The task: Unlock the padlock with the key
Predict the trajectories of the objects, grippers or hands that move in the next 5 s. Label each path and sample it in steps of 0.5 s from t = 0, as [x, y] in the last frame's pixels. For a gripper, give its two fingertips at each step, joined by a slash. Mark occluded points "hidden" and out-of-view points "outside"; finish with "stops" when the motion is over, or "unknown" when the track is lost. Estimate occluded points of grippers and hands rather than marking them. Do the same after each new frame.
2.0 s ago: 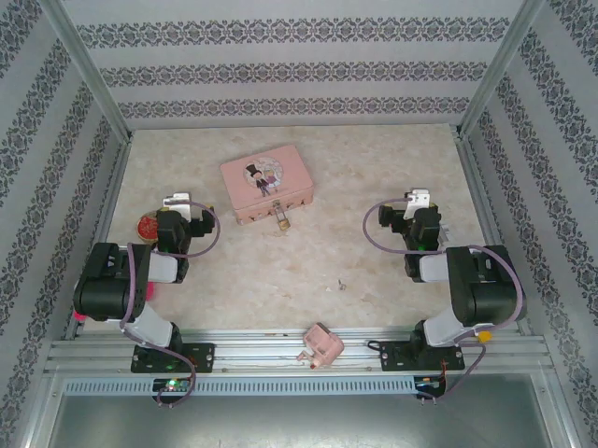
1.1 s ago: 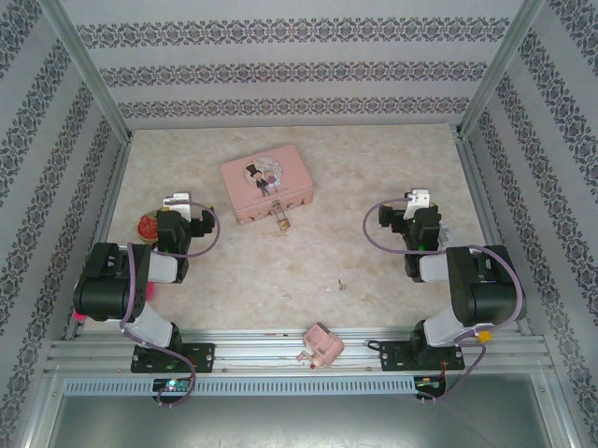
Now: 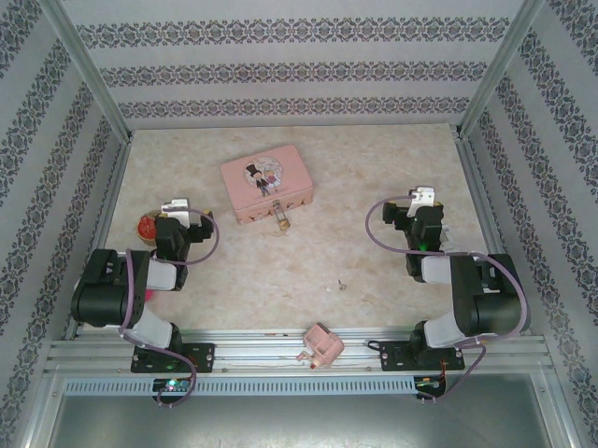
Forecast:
robot's left gripper: [172, 212]/[204, 211] [157, 193]/[191, 187] [191, 198]/[223, 193] [205, 202]/[237, 196] [208, 199]/[240, 195] [208, 202]/[240, 200] stops
robot's right gripper: [393, 199]/[426, 202] [399, 193]/[433, 198] [399, 202]/[425, 207] [379, 240]/[401, 245] [353, 265]/[373, 270] [342, 276]/[358, 280] [338, 279]/[351, 282] [340, 284]/[351, 286] stops

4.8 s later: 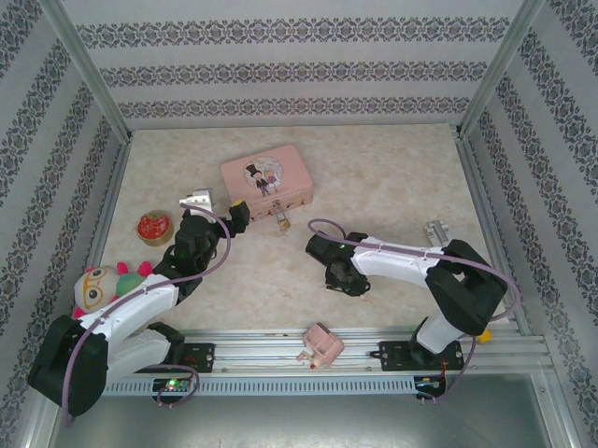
robot's left gripper: [208, 204]/[240, 201] [209, 205]/[241, 202] [210, 205]/[242, 203] [210, 205]/[242, 203] [209, 205]/[242, 203] [209, 205]/[241, 203] [209, 205]/[241, 203] [209, 205]/[241, 203] [213, 199]/[245, 198] [220, 198]/[252, 199] [219, 198]/[251, 198]
robot's right gripper: [339, 286]/[351, 289] [343, 288]/[354, 291] [346, 289]/[355, 292] [347, 292]/[356, 295] [351, 294]/[359, 297] [352, 289]/[356, 290] [348, 278]/[355, 279] [347, 279]/[359, 280] [347, 264]/[358, 265] [349, 275]/[358, 275] [349, 280]/[356, 280]

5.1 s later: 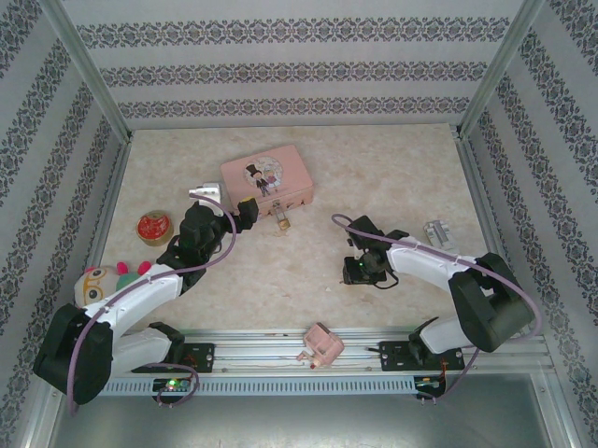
small silver key: [345, 280] [345, 280] [345, 280] [344, 281] hidden [326, 241] [318, 227] [304, 203] [294, 199] [289, 200] [288, 200]
robot's left gripper: [219, 198]/[251, 198] [219, 198]/[251, 198] [219, 198]/[250, 198] [218, 198]/[250, 198] [216, 199]/[248, 199] [223, 197]/[254, 200] [244, 205]/[269, 217] [278, 212]/[294, 232] [285, 204]/[300, 223] [287, 198]/[298, 211] [288, 198]/[294, 205]
robot's right gripper: [349, 280]/[356, 280] [345, 274]/[353, 274] [346, 276]/[354, 275] [347, 277]/[352, 277] [344, 272]/[344, 272] [330, 246]/[330, 246] [324, 217]/[324, 217] [304, 194]/[304, 194] [292, 193]/[292, 193] [289, 194]/[289, 194] [288, 195]/[288, 195]

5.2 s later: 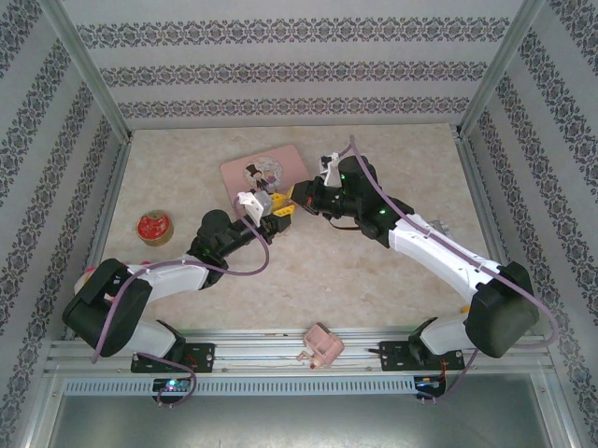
small silver key: [288, 200] [287, 200] [287, 200] [291, 202] [294, 213] [289, 230] [286, 236] [287, 236] [292, 229] [302, 204] [294, 189]
robot's left gripper: [287, 198]/[294, 206] [288, 201]/[292, 206] [290, 204]/[290, 205] [285, 209]/[285, 209] [288, 229]/[288, 229] [284, 242]/[284, 242] [284, 242]/[284, 242] [283, 242]/[283, 243] [276, 224]/[282, 242] [268, 192]/[285, 205] [280, 183]/[288, 185]
robot's right gripper: [288, 195]/[288, 195] [288, 195]/[288, 195] [288, 195]/[288, 195] [293, 192]/[299, 195] [297, 206]/[303, 203] [287, 228]/[290, 224] [284, 233]/[287, 230] [286, 235]/[286, 235] [299, 227]/[299, 227] [307, 202]/[307, 202] [299, 188]/[299, 188]

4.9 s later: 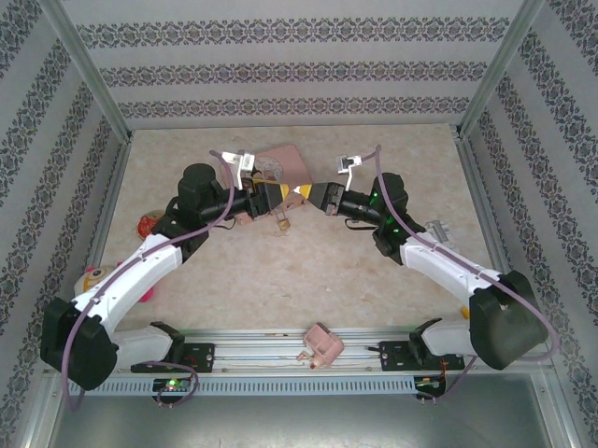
small silver key: [294, 190] [292, 184] [290, 181] [287, 180] [287, 180] [285, 180] [285, 181] [284, 186] [283, 196] [281, 206] [282, 209]
robot's left gripper: [278, 185]/[287, 188] [279, 184]/[286, 185] [283, 183]/[287, 183] [284, 182]/[285, 182] [283, 181]/[285, 182] [280, 180]/[282, 180] [280, 179]/[281, 179] [279, 184]/[279, 185] [275, 197]/[275, 198] [276, 205]/[276, 205] [276, 209]/[276, 209]
robot's right gripper: [301, 190]/[301, 190] [298, 182]/[298, 182] [295, 181]/[295, 181] [293, 178]/[293, 178] [292, 178]/[292, 179] [290, 179]/[290, 179] [290, 179]/[290, 179] [297, 178]/[297, 180] [312, 191]/[314, 189] [295, 208]/[297, 203] [285, 210]/[287, 206]

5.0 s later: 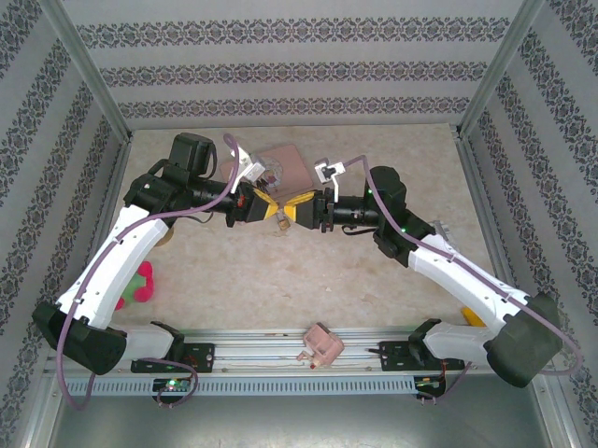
small silver key: [282, 209] [282, 210] [281, 210] [281, 211] [284, 213] [307, 202] [329, 214] [338, 225] stops
robot's left gripper: [276, 209]/[276, 209] [277, 209]/[277, 209] [277, 209]/[277, 209] [276, 210]/[276, 210] [277, 207]/[279, 211] [247, 178]/[271, 190] [238, 216]/[270, 212] [252, 232]/[283, 225] [267, 228]/[293, 219] [267, 220]/[287, 214] [270, 220]/[288, 215]
robot's right gripper: [285, 210]/[287, 206] [284, 213]/[285, 210] [281, 216]/[282, 213] [281, 215]/[282, 213] [288, 213]/[288, 213] [312, 205]/[313, 205] [337, 216]/[337, 216] [341, 230]/[341, 230] stops

